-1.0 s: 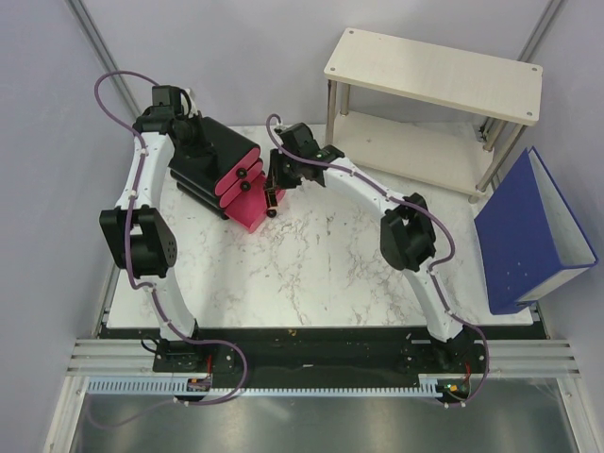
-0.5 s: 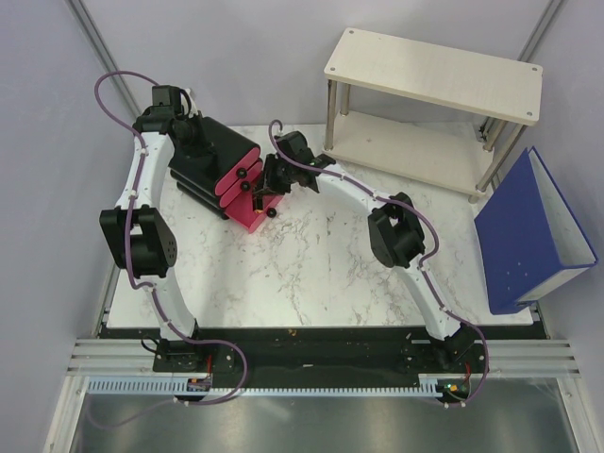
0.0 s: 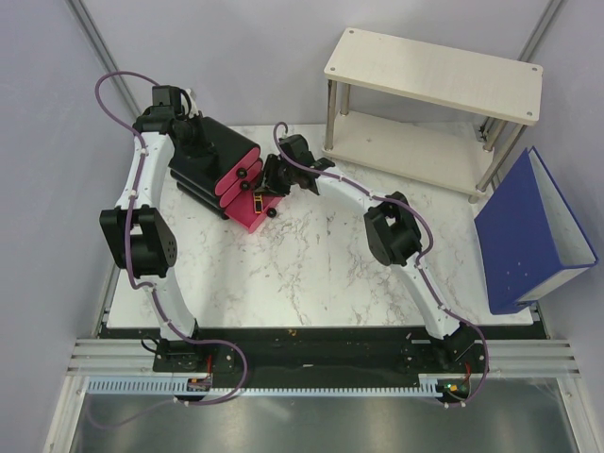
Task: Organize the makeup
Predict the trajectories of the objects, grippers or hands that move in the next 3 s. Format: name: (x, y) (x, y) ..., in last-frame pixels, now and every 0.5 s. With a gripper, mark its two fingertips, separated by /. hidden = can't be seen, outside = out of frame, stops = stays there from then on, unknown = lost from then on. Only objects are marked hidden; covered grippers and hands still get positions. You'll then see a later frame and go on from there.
pink drawer with black knob: (254, 202) (254, 202) (254, 202) (247, 197) (235, 190) (231, 187) (231, 187)
robot's left gripper: (216, 151)/(216, 151) (216, 153)/(216, 153) (216, 153)/(216, 153) (217, 154)/(217, 154) (217, 154)/(217, 154) (211, 150)/(211, 150) (228, 154)/(253, 151)
robot's right gripper: (254, 190)/(262, 194) (265, 188)/(269, 189) (285, 204)/(285, 204) (276, 212)/(276, 212) (252, 193)/(252, 193) (264, 197)/(264, 197) (319, 170)/(345, 174)

